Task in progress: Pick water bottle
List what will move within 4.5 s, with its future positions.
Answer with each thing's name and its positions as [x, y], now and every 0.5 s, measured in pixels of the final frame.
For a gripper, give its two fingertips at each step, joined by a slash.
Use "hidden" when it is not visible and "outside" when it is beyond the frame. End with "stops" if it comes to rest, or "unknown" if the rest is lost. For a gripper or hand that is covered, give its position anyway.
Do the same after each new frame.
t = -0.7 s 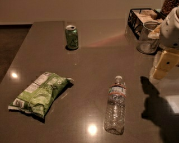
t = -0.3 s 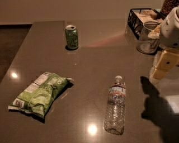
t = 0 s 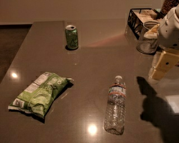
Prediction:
clear plastic water bottle: [116, 108] [116, 108] [116, 108] [116, 108] [116, 108] [116, 108] [115, 107] [113, 106] [109, 101] [109, 89]
robot gripper: [144, 36]/[151, 83] [130, 38]/[147, 84] [119, 45]/[146, 88] [111, 54]/[145, 93] [108, 62]/[143, 100] [103, 69]/[139, 105] [99, 76]/[133, 108] [99, 84]/[125, 109] [102, 93]/[116, 107] [105, 83]/[116, 96]

